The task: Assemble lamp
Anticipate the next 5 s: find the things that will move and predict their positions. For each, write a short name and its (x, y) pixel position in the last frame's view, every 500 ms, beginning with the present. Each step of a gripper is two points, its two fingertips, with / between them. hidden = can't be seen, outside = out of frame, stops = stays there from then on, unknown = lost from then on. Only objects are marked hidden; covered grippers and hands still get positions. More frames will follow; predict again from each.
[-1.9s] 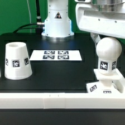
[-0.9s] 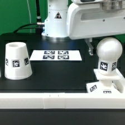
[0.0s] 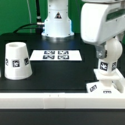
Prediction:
gripper: (104, 57)/(116, 49) (111, 58)/(111, 48) (114, 58)/(107, 48) (114, 58)/(103, 49) (109, 58)/(103, 49) (103, 58)/(107, 49) (99, 57)/(111, 50) (96, 56)/(117, 51) (96, 54)/(120, 53) (96, 53)/(120, 54) (100, 51)/(120, 56)

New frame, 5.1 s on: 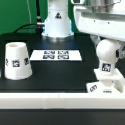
gripper: (101, 51)/(119, 56) (106, 50)/(119, 57) (102, 50)/(124, 56) (99, 52)/outside (95, 54)/(124, 51) (96, 55)/(123, 50) (103, 57)/(120, 49) (113, 58)/(119, 49) (116, 59)/(111, 50) (117, 60)/(103, 50) (114, 60)/(102, 52)

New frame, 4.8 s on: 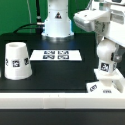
white lamp bulb: (109, 56) (106, 56) (105, 56) (106, 56) (107, 55) (104, 54) (99, 51) (96, 51) stops
white square lamp base: (105, 84) (103, 84) (101, 83) (102, 83) (103, 82) (99, 81) (95, 80) (94, 80) stops
gripper: (116, 60)/(101, 51) (111, 60)/(101, 51) (104, 60)/(102, 51) (99, 59)/(107, 51) (98, 57)/(115, 51) (93, 54)/(116, 52) (89, 53)/(118, 52) (84, 40)/(113, 38) (42, 30)/(70, 27) (44, 30)/(72, 28) (27, 33)/(51, 30)

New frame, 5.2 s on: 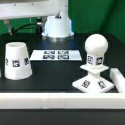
white conical lampshade: (18, 61) (18, 61) (18, 61) (18, 61) (19, 60) (31, 49) (52, 30) (67, 16) (76, 13) (93, 17) (97, 34)
gripper: (16, 34)/(39, 32) (15, 38)/(38, 35) (16, 47)/(39, 44) (21, 49)/(34, 47) (27, 49)/(28, 48) (28, 48)/(30, 48) (61, 21)/(63, 21) (77, 2)/(78, 2) outside outside (111, 21)/(112, 20)

